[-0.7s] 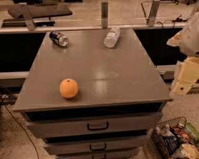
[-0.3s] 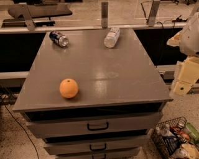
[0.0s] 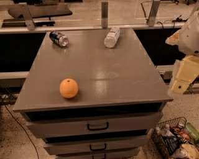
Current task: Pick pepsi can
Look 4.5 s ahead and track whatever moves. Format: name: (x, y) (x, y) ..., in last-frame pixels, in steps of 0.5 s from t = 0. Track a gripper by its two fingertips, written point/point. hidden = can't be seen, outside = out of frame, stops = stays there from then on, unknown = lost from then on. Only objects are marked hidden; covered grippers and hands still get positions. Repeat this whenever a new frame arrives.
robot gripper with yellow fingers: (173, 96)/(170, 88) (148, 79)/(146, 73) (123, 68)/(122, 62) (98, 59)/(97, 54) (79, 54)/(79, 50) (62, 49)/(62, 45) (54, 48)/(55, 43) (52, 47)/(54, 42) (54, 45)/(56, 40) (57, 42)/(58, 38)

